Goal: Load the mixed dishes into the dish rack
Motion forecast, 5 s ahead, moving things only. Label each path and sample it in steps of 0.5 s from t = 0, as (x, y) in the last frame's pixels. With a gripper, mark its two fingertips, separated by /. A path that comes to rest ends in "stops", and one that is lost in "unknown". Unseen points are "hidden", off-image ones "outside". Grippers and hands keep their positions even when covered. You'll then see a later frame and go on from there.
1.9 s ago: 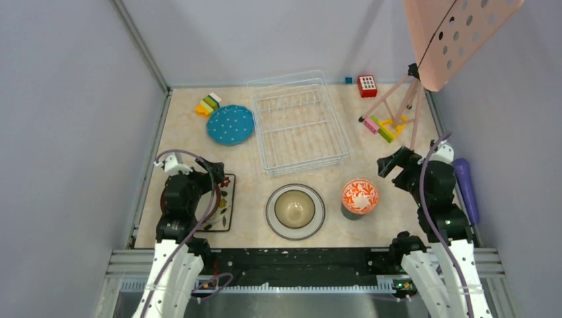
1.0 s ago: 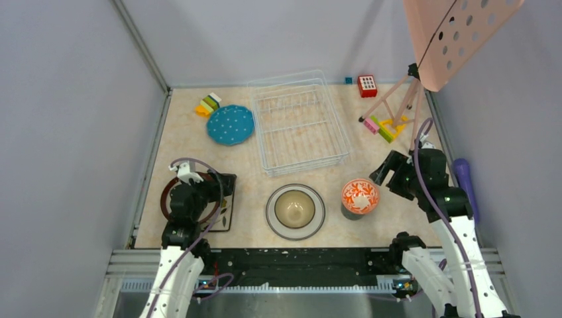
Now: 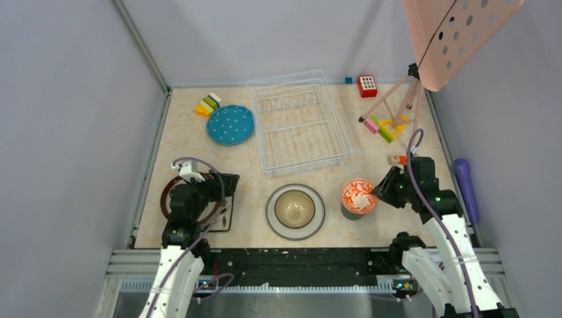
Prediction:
orange and white patterned bowl: (360, 196) (358, 181) (339, 158) (325, 152) (317, 157) (313, 160) (313, 161) (309, 161) (298, 142) hidden (282, 139)
robot's left gripper: (220, 180)/(237, 175) (227, 179)/(243, 176) (249, 166)/(256, 162) (281, 169)/(286, 161) (294, 165)/(297, 158) (295, 166)/(301, 158) (299, 167)/(304, 160) (297, 168)/(303, 163) (283, 135)/(300, 139) (288, 134)/(303, 149) (280, 133)/(291, 148)
robot's right gripper: (372, 192)/(377, 196) (376, 186)/(376, 187) (351, 159)/(351, 159) (336, 154)/(336, 154) (326, 159)/(327, 159) (324, 161)/(324, 161) (324, 161)/(324, 161) (320, 155)/(328, 159) (334, 150)/(347, 153) (349, 149)/(364, 152) (368, 147)/(383, 150)

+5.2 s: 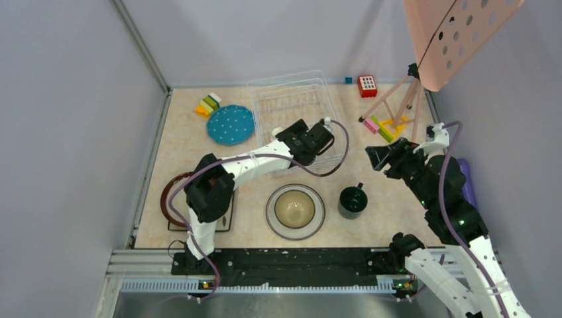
orange and white patterned bowl: (282, 139) (281, 145) (280, 152) stops
robot's left gripper: (279, 134)/(289, 150) (279, 138)/(289, 152) (277, 140)/(291, 159) (281, 136)/(299, 150) (254, 144)/(280, 151) (248, 178)/(270, 182) (253, 187)/(273, 191) (258, 197)/(276, 201) stops
robot's right gripper: (368, 147)/(383, 150) (365, 148)/(381, 152) (361, 151)/(382, 157) (354, 157)/(376, 162) (332, 182)/(350, 183) (311, 201)/(326, 199) (305, 202)/(316, 201) (309, 205)/(310, 204) (316, 204)/(318, 204) (304, 201)/(318, 198) (305, 201)/(315, 199)

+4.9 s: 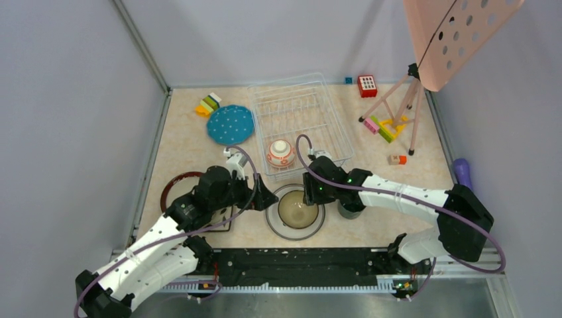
brown bowl with beige interior: (298, 209) (298, 208) (299, 202) (297, 202) (296, 201) (294, 200) (289, 207) (286, 194) (286, 149) (294, 149) (315, 141)
robot's left gripper: (259, 195)/(277, 198) (259, 203)/(276, 205) (268, 211)/(283, 211) (279, 205)/(289, 203) (279, 205)/(289, 202) (281, 204)/(289, 201) (275, 203)/(285, 201) (270, 190)/(284, 189) (268, 142)/(286, 145) (291, 120)/(297, 123) (305, 116)/(305, 116)
robot's right gripper: (304, 201)/(315, 199) (312, 205)/(314, 205) (315, 198)/(316, 198) (311, 197)/(311, 197) (309, 197)/(309, 197) (306, 196)/(307, 196) (298, 191)/(311, 189) (301, 186)/(317, 184) (322, 173)/(338, 173) (336, 167)/(353, 167) (336, 165)/(355, 165)

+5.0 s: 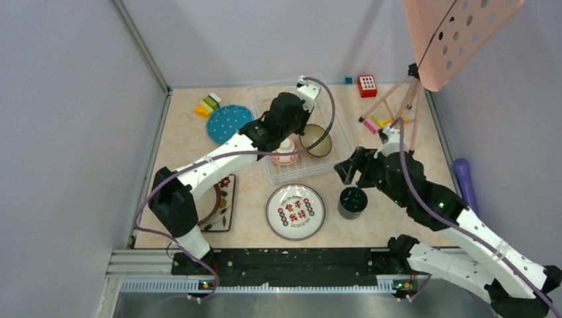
brown bowl with beige interior: (315, 141) (310, 142) (309, 141) (309, 141) (311, 145) (299, 141) (293, 133) stops
robot's left gripper: (305, 116)/(305, 116) (263, 127)/(269, 126) (238, 144)/(249, 142) (241, 155)/(252, 152) (248, 157)/(258, 154) (259, 153)/(273, 149) (272, 144)/(293, 151) (276, 136)/(298, 152) (285, 134)/(305, 153) (279, 128)/(300, 146) (283, 129)/(303, 147)
robot's right gripper: (336, 165)/(356, 165) (311, 160)/(328, 156) (288, 151)/(301, 144) (295, 152)/(299, 150) (298, 151)/(299, 151) (295, 136)/(295, 137) (297, 120)/(297, 121) stops

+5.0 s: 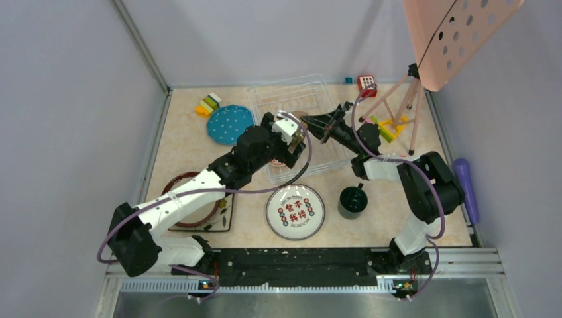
brown bowl with beige interior: (296, 131) (297, 133) hidden hidden hidden (312, 141) (314, 140) hidden (313, 148) stops
pink tripod music stand: (439, 62) (439, 62) (439, 62) (439, 62) (439, 62) (439, 62) (439, 62) (439, 62) (439, 62) (422, 61) (407, 62)
robot's left gripper: (282, 129)/(303, 147) (284, 131)/(299, 143) (284, 139)/(299, 154) (293, 145)/(306, 161) (291, 145)/(303, 162) (304, 138)/(313, 156) (309, 135)/(316, 153) (311, 137)/(320, 159) (311, 140)/(323, 159) (269, 118)/(291, 125) (241, 151)/(264, 146)
robot's right gripper: (300, 118)/(300, 118) (300, 118)/(300, 118) (301, 126)/(300, 130) (313, 124)/(313, 140) (334, 118)/(339, 135) (358, 119)/(364, 135) (373, 119)/(378, 135) (371, 123)/(377, 139) (368, 126)/(375, 141) (345, 121)/(357, 128) (334, 125)/(350, 130)

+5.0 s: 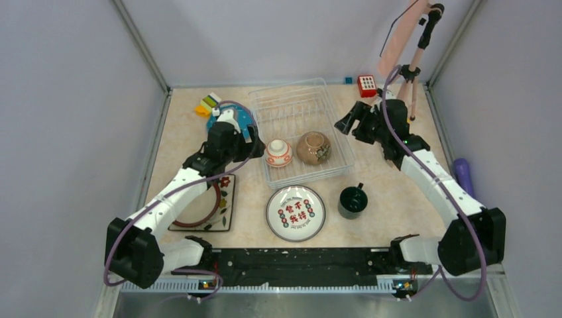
brown bowl with beige interior: (313, 148) (313, 148) (313, 148) (313, 148) (313, 149) (308, 151) (306, 154) (306, 155) (306, 155) (305, 158) (297, 167)
robot's left gripper: (241, 150)/(264, 146) (241, 156)/(262, 151) (242, 157)/(261, 152) (245, 158)/(263, 153) (246, 159)/(263, 154) (258, 154)/(259, 154) (253, 153)/(253, 153) stops
robot's right gripper: (336, 125)/(352, 131) (343, 133)/(359, 138) (324, 135)/(342, 136) (357, 129)/(372, 135) (373, 129)/(385, 138) (344, 140)/(355, 145) (345, 141)/(355, 146) (325, 150)/(337, 150) (304, 140)/(317, 139) (297, 142)/(310, 141) (292, 152)/(305, 152)

